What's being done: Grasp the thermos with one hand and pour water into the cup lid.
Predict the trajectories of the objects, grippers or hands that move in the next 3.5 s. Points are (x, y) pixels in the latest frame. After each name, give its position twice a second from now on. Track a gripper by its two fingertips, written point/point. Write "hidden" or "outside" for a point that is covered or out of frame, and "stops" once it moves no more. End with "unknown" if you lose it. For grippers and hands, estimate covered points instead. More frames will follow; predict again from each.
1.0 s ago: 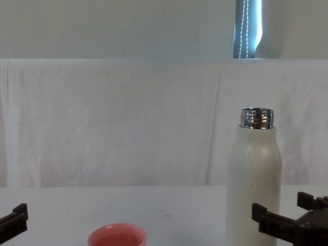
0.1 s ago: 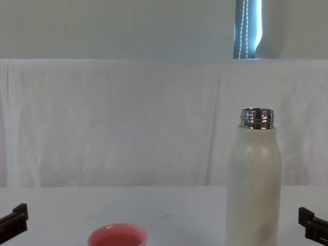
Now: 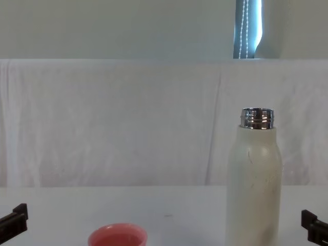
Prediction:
robot's right gripper: (303, 206)/outside (310, 218)/outside (310, 226)/outside stops

